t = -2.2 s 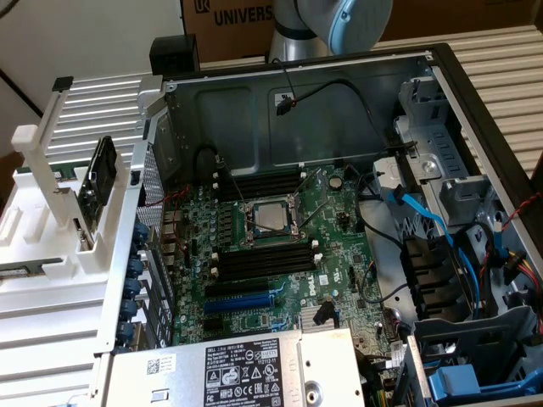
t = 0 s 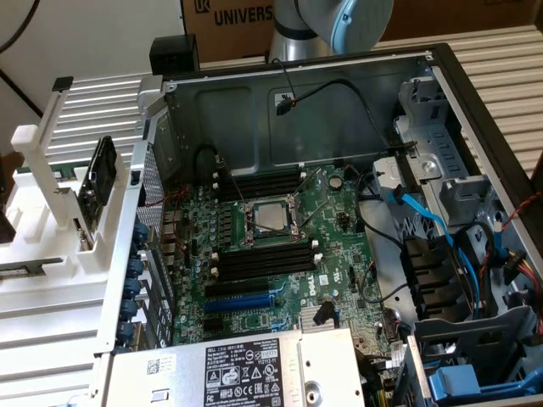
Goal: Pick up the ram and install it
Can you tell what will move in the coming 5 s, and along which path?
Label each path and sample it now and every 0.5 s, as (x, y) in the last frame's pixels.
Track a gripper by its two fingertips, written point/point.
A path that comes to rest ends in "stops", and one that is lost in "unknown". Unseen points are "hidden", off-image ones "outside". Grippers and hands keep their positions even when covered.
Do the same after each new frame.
black robot gripper: (0, 267)/(7, 241) (0, 269)/(6, 243) (0, 270)/(6, 244) (0, 270)/(6, 244) (0, 271)/(6, 246) (0, 272)/(6, 250) (0, 275)/(5, 256) (0, 277)/(6, 262) (2, 279)/(13, 266) (6, 280)/(17, 268) (11, 280)/(21, 269)

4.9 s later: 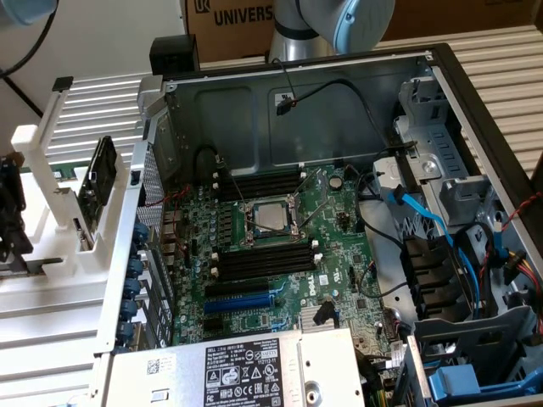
green RAM stick: (20, 268) (20, 268) (20, 268) (20, 268) (20, 268) (20, 268) (20, 268) (20, 267) (19, 265) (17, 259) (16, 254)
black robot gripper: (10, 280)/(20, 269) (13, 278)/(22, 269) (16, 277)/(23, 268) (19, 275)/(25, 268) (22, 274)/(27, 268) (24, 272)/(27, 267) (25, 271)/(28, 266) (25, 269)/(28, 265) (24, 267)/(27, 263) (21, 261)/(23, 257) (17, 255)/(20, 251)

